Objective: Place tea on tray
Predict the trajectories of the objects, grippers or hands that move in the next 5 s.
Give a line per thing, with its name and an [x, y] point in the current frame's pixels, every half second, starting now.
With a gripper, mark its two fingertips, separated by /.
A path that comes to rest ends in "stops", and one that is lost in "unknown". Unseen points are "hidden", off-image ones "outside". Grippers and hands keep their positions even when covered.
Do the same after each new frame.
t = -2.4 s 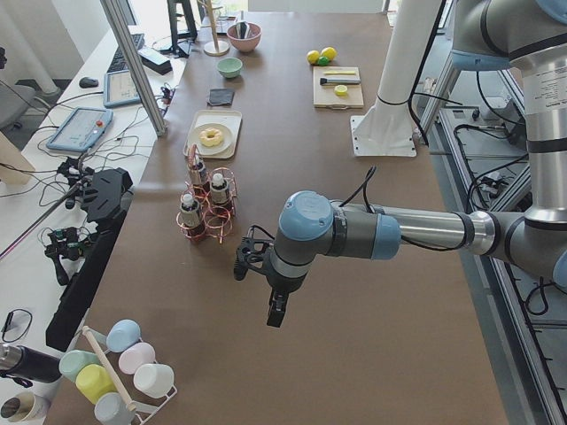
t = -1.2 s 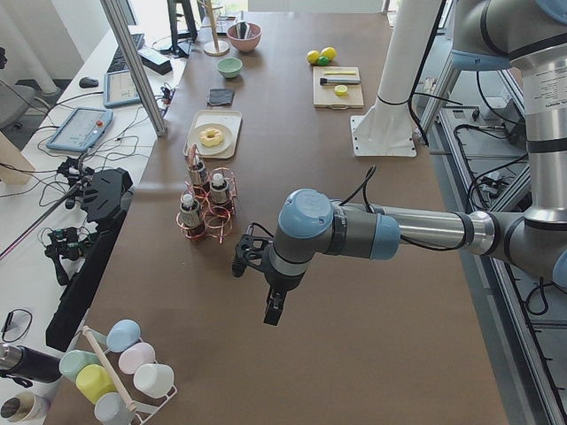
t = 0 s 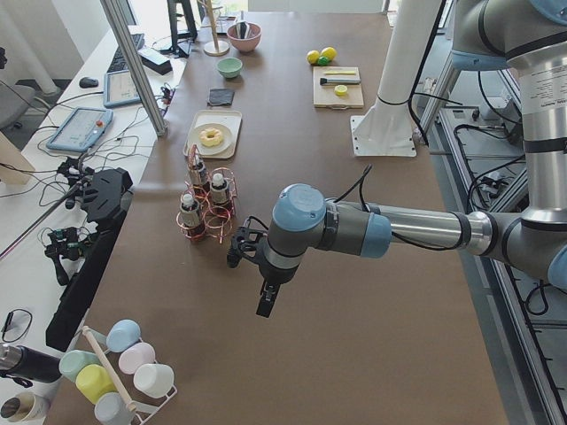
tea bottle with white cap: [220, 196] [220, 196] [220, 196] [220, 196] [220, 196] [220, 196] [220, 196] [220, 195] [220, 195] [219, 188] [227, 160]
robot's left gripper: [262, 311]/[272, 278] [259, 304]/[269, 273] [257, 281]/[265, 250] [244, 226]/[252, 199] [234, 194]/[240, 172] [217, 185]/[224, 164] [218, 184]/[223, 165] [216, 189]/[221, 172] [218, 185]/[220, 176] [217, 177]/[219, 169] [214, 152]/[216, 143]

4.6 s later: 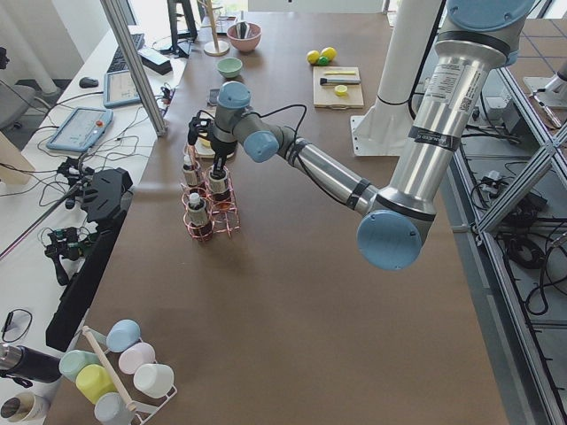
tea bottle with white cap: [219, 186] [229, 155] [246, 129] [276, 112] [288, 114] [298, 116] stops
robot's left gripper: [217, 175]/[218, 167] [216, 145]/[217, 137] [246, 110]/[246, 103] [278, 96]/[277, 89] [291, 95]/[290, 90] [299, 101]/[298, 96] [302, 101]/[301, 97] [302, 103]/[301, 98] [300, 106]/[299, 94] [293, 104]/[293, 89] [272, 121]/[276, 106]
robot's right gripper: [289, 3]/outside [289, 3]/outside [286, 5]/outside [281, 13]/[278, 6] [278, 14]/[276, 8] [279, 15]/[276, 10] [279, 16]/[277, 11] [279, 16]/[277, 11] [278, 17]/[276, 12] [273, 24]/[272, 21] [273, 47]/[275, 45]

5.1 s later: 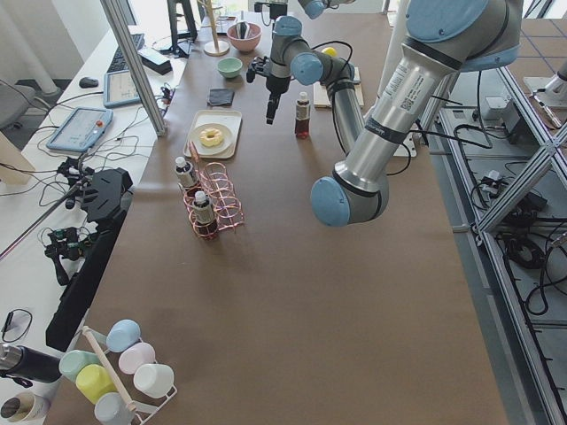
tea bottle with white cap: [302, 118] [302, 118] [302, 118] [302, 118] [302, 118] [302, 118] [302, 118] [290, 105] [262, 98] [233, 94] [227, 98]
robot's left gripper: [268, 125]/[273, 110] [254, 146]/[262, 130] [245, 165]/[255, 149] [244, 168]/[254, 151] [244, 168]/[254, 151] [247, 169]/[257, 151] [248, 170]/[258, 153] [245, 183]/[255, 164] [244, 222]/[258, 201] [251, 243]/[264, 220] [251, 244]/[265, 221]
robot's right gripper: [275, 53]/[277, 50] [285, 73]/[288, 66] [295, 86]/[297, 76] [298, 94]/[297, 83] [302, 99]/[300, 89] [304, 101]/[302, 92] [303, 100]/[302, 96] [293, 91]/[292, 87] [264, 74]/[264, 70] [230, 76]/[230, 72] [218, 83]/[218, 78]

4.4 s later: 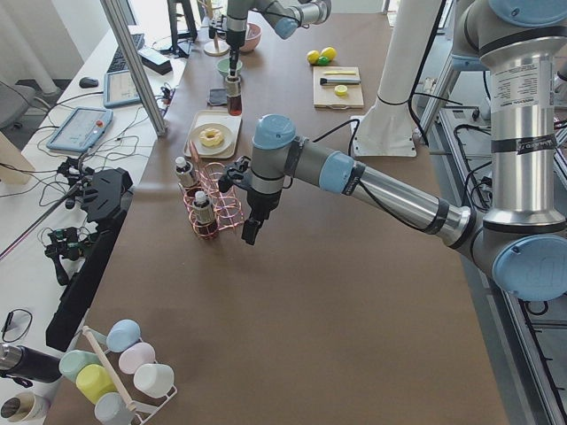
tea bottle with white cap: [234, 94] [228, 97] [221, 100] [217, 102] stops
robot's left gripper: [250, 242]/[264, 219] [251, 244]/[265, 221] [251, 244]/[264, 220] [251, 244]/[264, 220] [251, 245]/[264, 221] [252, 251]/[264, 227] [252, 260]/[264, 235] [258, 260]/[268, 233] [260, 271]/[268, 243] [265, 281]/[271, 251] [264, 279]/[271, 249]
robot's right gripper: [233, 75]/[234, 71] [218, 82]/[219, 78] [215, 85]/[216, 81] [215, 86]/[215, 81] [213, 81]/[215, 70] [232, 59]/[232, 49] [255, 31]/[251, 22] [267, 10]/[263, 3] [275, 4]/outside stops

